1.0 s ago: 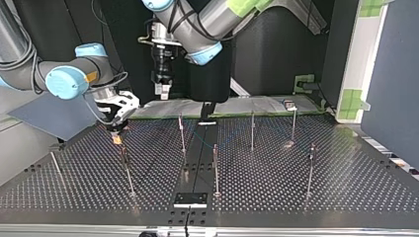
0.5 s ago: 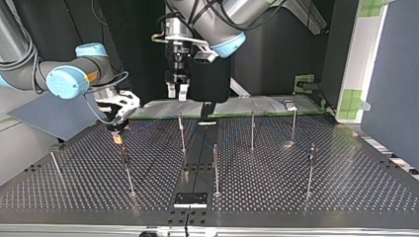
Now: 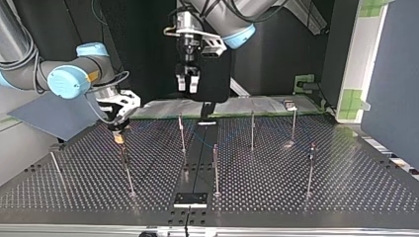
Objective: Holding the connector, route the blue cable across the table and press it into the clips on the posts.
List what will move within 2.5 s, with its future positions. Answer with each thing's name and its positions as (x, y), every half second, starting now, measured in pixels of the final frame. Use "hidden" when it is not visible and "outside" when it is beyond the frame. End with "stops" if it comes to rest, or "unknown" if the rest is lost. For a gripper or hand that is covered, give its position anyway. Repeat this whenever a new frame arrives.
robot's left gripper: (187, 90) (196, 80) (203, 73) stops

